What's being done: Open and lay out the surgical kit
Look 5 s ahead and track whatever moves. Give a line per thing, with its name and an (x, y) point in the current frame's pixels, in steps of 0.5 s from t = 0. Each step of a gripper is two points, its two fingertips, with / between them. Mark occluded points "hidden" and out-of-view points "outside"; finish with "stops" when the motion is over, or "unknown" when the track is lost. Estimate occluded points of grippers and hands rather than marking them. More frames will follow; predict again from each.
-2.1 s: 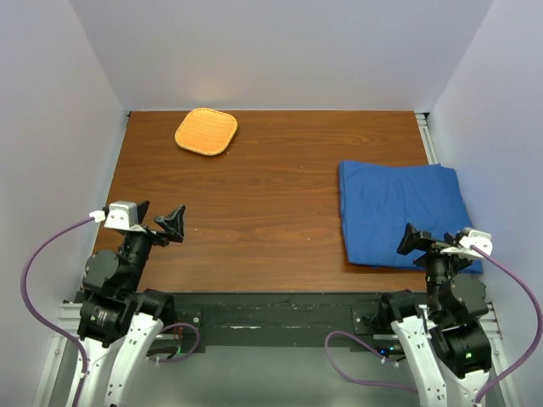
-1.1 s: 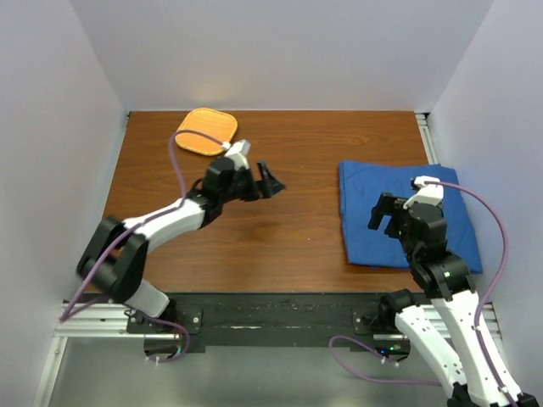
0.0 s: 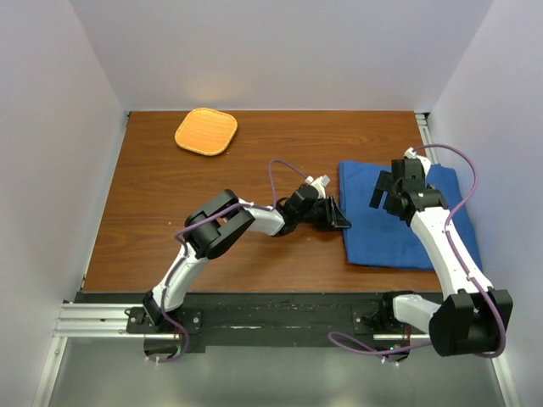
blue surgical drape: (407, 216) (393, 219) (344, 221) (319, 220) (300, 217) (281, 215) (277, 215) stops
robot's left gripper: (345, 227)/(350, 225) (331, 225)/(331, 225) (281, 226)/(281, 226) (239, 228)/(239, 228) (226, 226)/(226, 226) (217, 226)/(217, 226) (198, 225)/(212, 216) (155, 195)/(182, 182) (130, 210)/(162, 195) stops
robot's right gripper: (380, 203)/(410, 212) (386, 203)/(414, 216) (347, 215)/(374, 223) (349, 203)/(374, 211) (338, 208)/(347, 212) (330, 202)/(330, 203) (324, 193)/(343, 199) (259, 222)/(280, 206) (213, 276)/(222, 252) (209, 270)/(214, 255) (212, 256)/(216, 247)

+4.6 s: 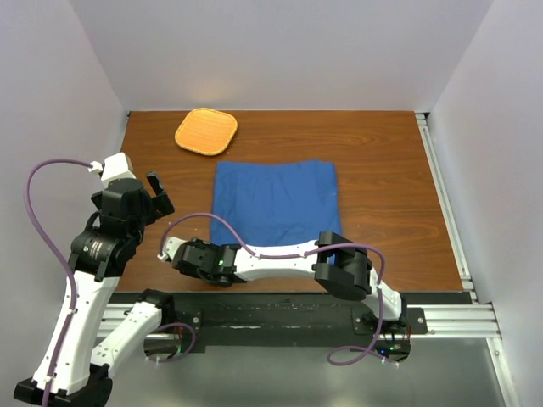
blue surgical drape: (277, 215) (277, 215) (277, 215) (277, 215) (282, 213) (305, 212) (339, 214) stops
robot's left gripper: (131, 208)/(165, 196) (132, 208)/(165, 196) (133, 207)/(167, 195) (136, 207)/(169, 196) (147, 208)/(180, 199) (162, 206)/(194, 202) (170, 206)/(201, 203) (197, 211)/(224, 211) (287, 225)/(310, 238) (326, 248)/(339, 262) (332, 253)/(332, 253)
robot's right gripper: (209, 265)/(214, 251) (213, 254)/(217, 246) (211, 259)/(216, 249) (214, 254)/(214, 254) (279, 187)/(279, 187) (440, 205)/(440, 205) (489, 218)/(489, 218) (451, 190)/(477, 210) (392, 195)/(420, 211) (392, 202)/(420, 217) (391, 203)/(420, 218)

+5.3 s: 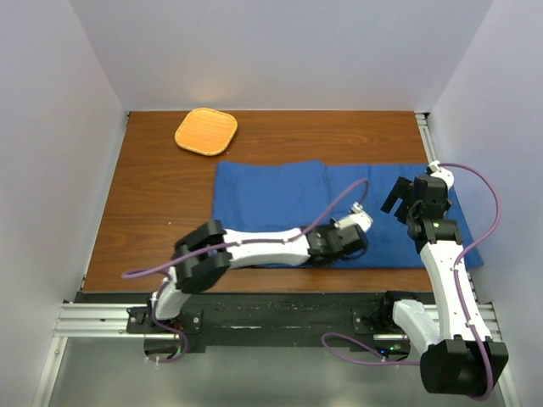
blue surgical drape: (341, 215) (331, 212) (287, 216) (283, 217) stops
orange woven tray: (206, 131) (205, 131) (193, 131) stops
robot's left gripper: (325, 239)/(325, 239) (171, 192)/(171, 192) (83, 224)/(83, 224) (64, 246)/(76, 238) (119, 198)/(145, 184) (148, 219)/(170, 206) (132, 225)/(152, 209) (120, 232)/(138, 214) (136, 176)/(155, 162) (140, 166)/(153, 157) (141, 171)/(151, 164)
robot's right gripper: (390, 203)/(419, 217) (375, 202)/(405, 211) (340, 205)/(371, 204) (336, 209)/(368, 204) (335, 214)/(366, 210) (358, 203)/(386, 212) (365, 211)/(389, 226) (372, 218)/(393, 237) (371, 183)/(395, 198) (363, 184)/(390, 194) (360, 187)/(386, 197)

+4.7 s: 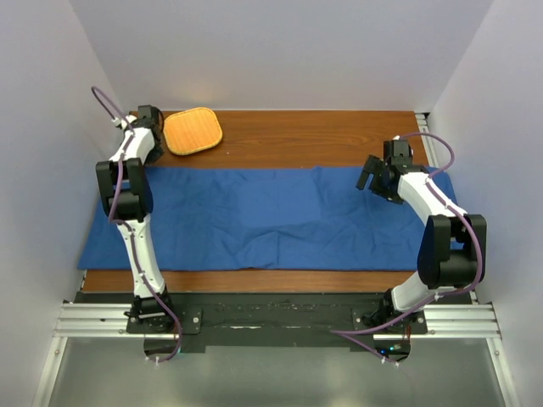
robot's left gripper: (140, 169)/(151, 162) (143, 171)/(150, 166) (142, 170)/(148, 165) (142, 175)/(149, 170) (141, 168)/(149, 162) (142, 169)/(149, 164) (143, 171)/(149, 167) (144, 172)/(147, 169) (145, 170)/(145, 170) (143, 184)/(144, 184) (146, 194)/(151, 189)

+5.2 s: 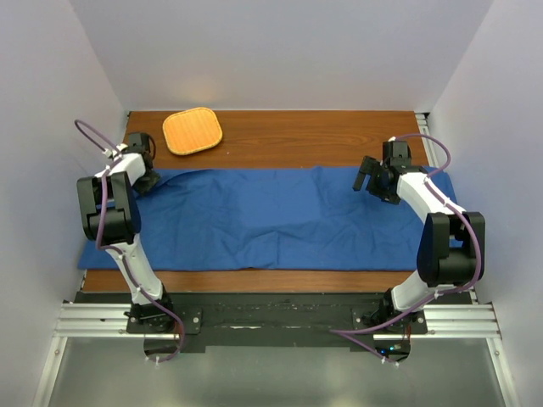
robot's right gripper: (356, 189)/(382, 199) (364, 185)/(390, 195) (393, 159)/(415, 173) (391, 164)/(408, 174) (399, 169)/(402, 170) (404, 168)/(404, 168) (408, 193)/(408, 193) (403, 193)/(411, 200) (411, 190)/(411, 190) (410, 204)/(413, 207) (411, 201)/(411, 202)

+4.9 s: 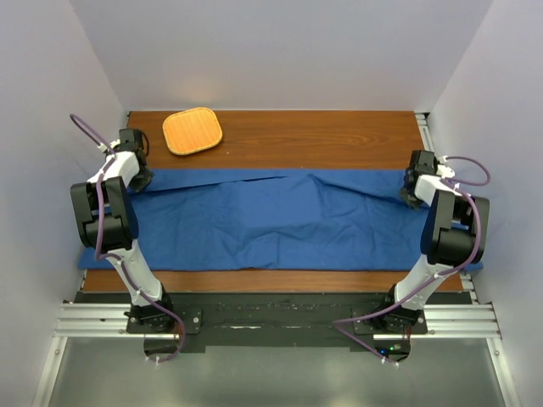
blue surgical drape: (280, 220) (280, 220) (279, 219) (278, 219) (280, 235) (284, 249) (284, 250) (284, 250) (284, 245) (282, 232) (282, 223)
steel tray with surgical instruments: hidden hidden hidden (278, 203) (278, 203) (278, 203) (278, 203) (278, 203) (278, 196) (277, 172) (276, 164)
robot's left gripper: (140, 190)/(141, 190) (137, 187)/(138, 187) (115, 165)/(116, 165) (72, 173)/(73, 173) (42, 227)/(43, 224) (52, 249)/(67, 218) (131, 203)/(158, 189) (155, 216)/(178, 206) (159, 209)/(178, 199) (161, 181)/(178, 172) (160, 174)/(178, 164)
robot's right gripper: (409, 201)/(412, 204) (413, 198)/(413, 198) (432, 173)/(432, 173) (467, 172)/(467, 172) (515, 238)/(516, 240) (502, 246)/(524, 264) (381, 204)/(408, 207) (375, 214)/(396, 221) (371, 214)/(391, 223) (367, 180)/(386, 188) (365, 164)/(383, 172)

